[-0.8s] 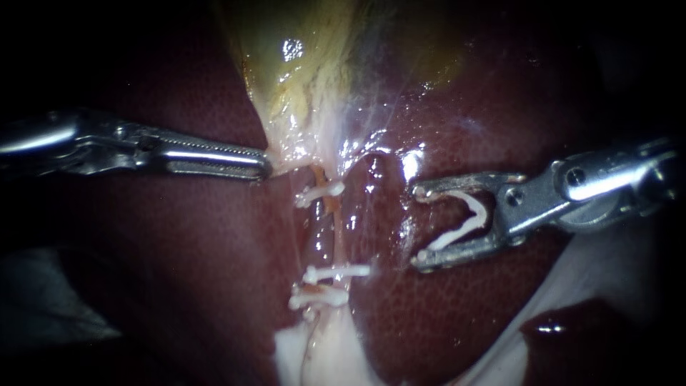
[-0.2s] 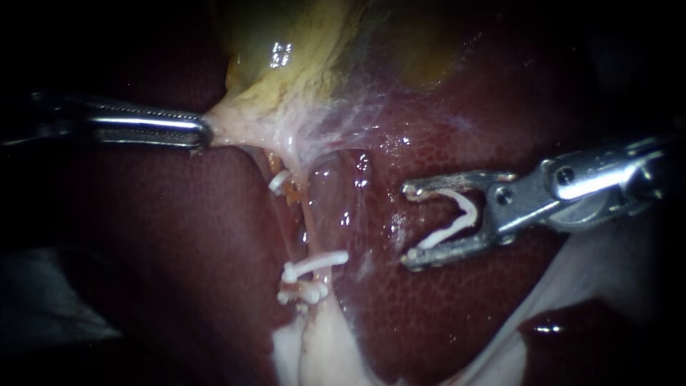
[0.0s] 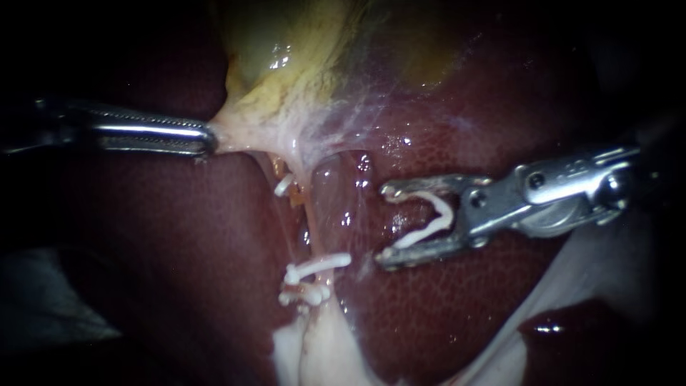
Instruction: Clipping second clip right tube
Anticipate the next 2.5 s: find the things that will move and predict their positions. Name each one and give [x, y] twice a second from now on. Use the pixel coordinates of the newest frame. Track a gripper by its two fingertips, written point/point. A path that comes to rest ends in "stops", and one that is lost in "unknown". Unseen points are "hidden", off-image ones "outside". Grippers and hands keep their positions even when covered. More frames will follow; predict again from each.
white surgical clip: [420, 222] [362, 239] [327, 264] [303, 271] stops
right gripper: [382, 190]/[378, 261] [333, 213]/[324, 267] [296, 244]/[285, 296] [267, 255]/[271, 303] [260, 254]/[266, 305] [260, 266]/[265, 298]

